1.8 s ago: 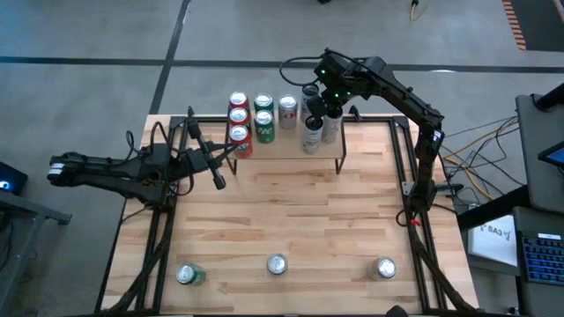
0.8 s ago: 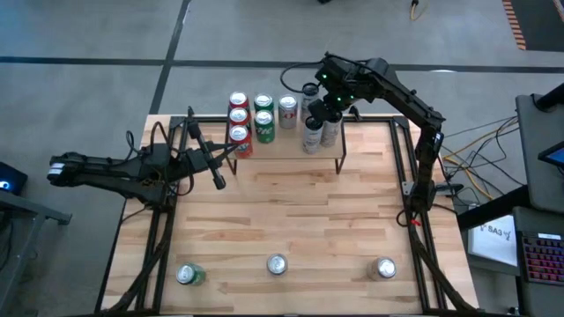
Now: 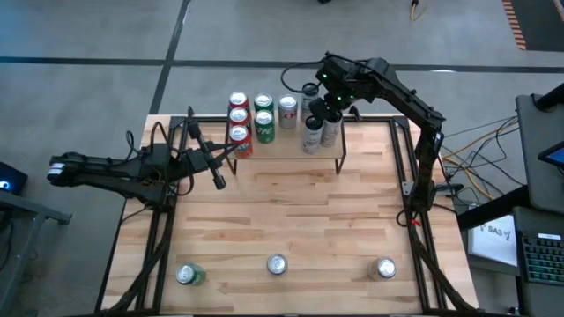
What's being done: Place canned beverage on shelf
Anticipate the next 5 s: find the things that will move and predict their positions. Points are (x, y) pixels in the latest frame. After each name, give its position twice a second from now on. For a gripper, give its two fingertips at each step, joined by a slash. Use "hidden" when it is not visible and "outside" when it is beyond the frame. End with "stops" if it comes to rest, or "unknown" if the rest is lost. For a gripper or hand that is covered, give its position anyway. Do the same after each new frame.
robot's right gripper: (329, 105)/(329, 105) (334, 98)/(334, 98) (336, 98)/(336, 98) (345, 100)/(345, 100) (347, 106)/(347, 106) (340, 111)/(340, 111) (341, 114)/(341, 114) (341, 101)/(341, 101) (337, 98)/(337, 98) (333, 101)/(333, 101) (336, 106)/(336, 106)

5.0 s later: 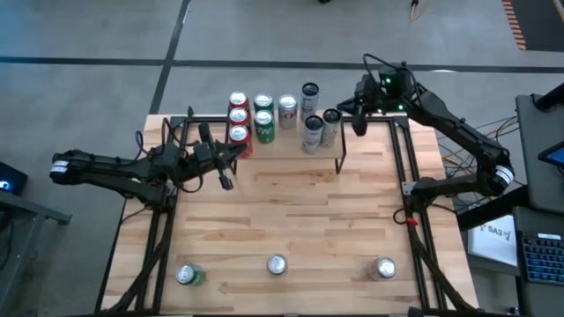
robot's left gripper: (246, 144)/(246, 144) (246, 144)/(246, 144) (246, 143)/(246, 143) (246, 143)/(246, 143) (245, 141)/(245, 141) (240, 141)/(240, 141) (226, 142)/(226, 142) stops
robot's right gripper: (336, 106)/(336, 106) (338, 109)/(338, 109) (335, 107)/(335, 107) (338, 116)/(338, 116) (343, 110)/(343, 110) (325, 99)/(325, 99) (304, 86)/(304, 86) (305, 87)/(305, 87) (302, 86)/(302, 86) (306, 90)/(306, 90) (307, 94)/(307, 94)

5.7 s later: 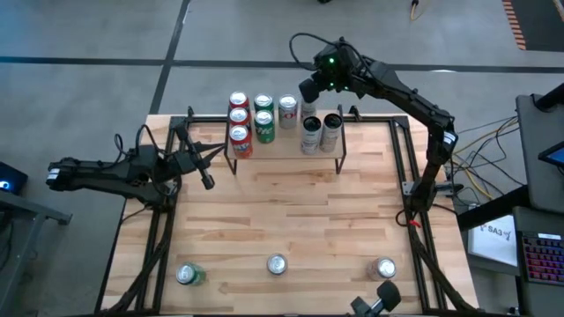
tall silver can with black lid: (308, 102) (308, 102) (308, 102) (308, 102) (309, 103) (310, 106) (310, 108) (310, 111) (308, 114) stops
robot's right gripper: (311, 76)/(311, 76) (318, 78)/(318, 78) (317, 80)/(317, 80) (309, 74)/(309, 74) (305, 83)/(305, 83) (305, 88)/(305, 88) (306, 84)/(306, 84) (316, 87)/(316, 87) (314, 98)/(314, 98) (306, 90)/(306, 90) (307, 101)/(307, 101)

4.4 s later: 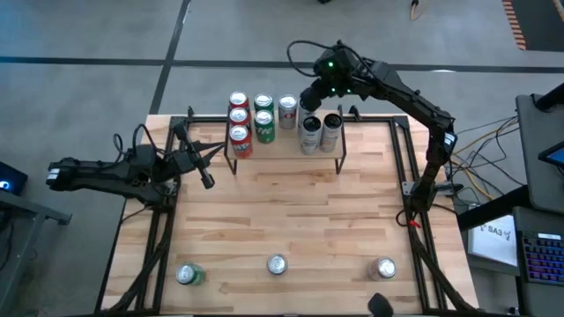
robot's left gripper: (225, 142)/(225, 142) (225, 142)/(225, 142) (225, 142)/(225, 142) (224, 141)/(224, 141) (232, 147)/(232, 147) (238, 148)/(238, 148) stops
robot's right gripper: (311, 86)/(311, 86) (305, 99)/(305, 99) (306, 105)/(306, 105) (305, 102)/(305, 102) (304, 100)/(304, 100) (304, 104)/(304, 104) (299, 98)/(299, 98) (296, 94)/(296, 94) (293, 91)/(293, 91) (293, 90)/(293, 90) (302, 97)/(302, 97)

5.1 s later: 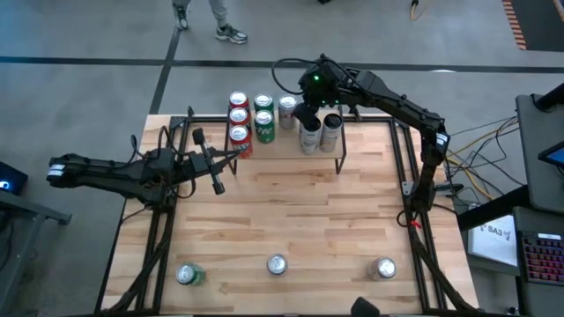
robot's left gripper: (240, 151)/(240, 151) (235, 144)/(235, 144) (230, 139)/(230, 139) (241, 135)/(241, 135) (266, 90)/(266, 90) (287, 97)/(287, 97) (289, 100)/(289, 100) (288, 101)/(288, 101) (289, 103)/(289, 103) (290, 108)/(290, 108) (289, 109)/(289, 109)
robot's right gripper: (303, 97)/(303, 97) (298, 86)/(298, 86) (287, 86)/(287, 86) (303, 81)/(303, 81) (315, 75)/(315, 74) (321, 79)/(321, 79) (321, 80)/(321, 80) stops

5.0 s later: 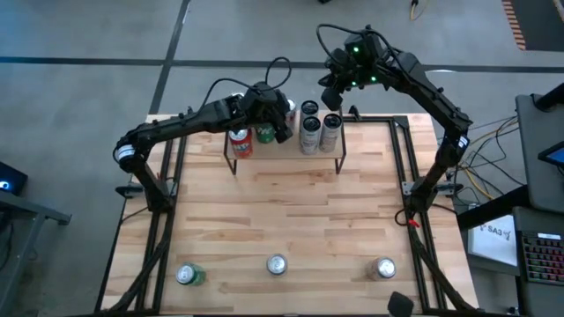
robot's left gripper: (289, 109)/(289, 109) (284, 104)/(284, 104) (286, 113)/(286, 113) (287, 105)/(287, 105) (288, 107)/(288, 107) (289, 112)/(289, 112) (288, 103)/(288, 103) (289, 106)/(289, 106) (290, 111)/(290, 111) (284, 117)/(284, 117) (259, 132)/(259, 132)
robot's right gripper: (319, 82)/(319, 82) (309, 81)/(309, 81) (309, 73)/(309, 73) (314, 75)/(314, 75) (314, 75)/(314, 75) (314, 75)/(314, 75) (314, 76)/(314, 76) (315, 77)/(315, 77) (315, 77)/(315, 77) (305, 81)/(305, 81) (284, 94)/(284, 94)

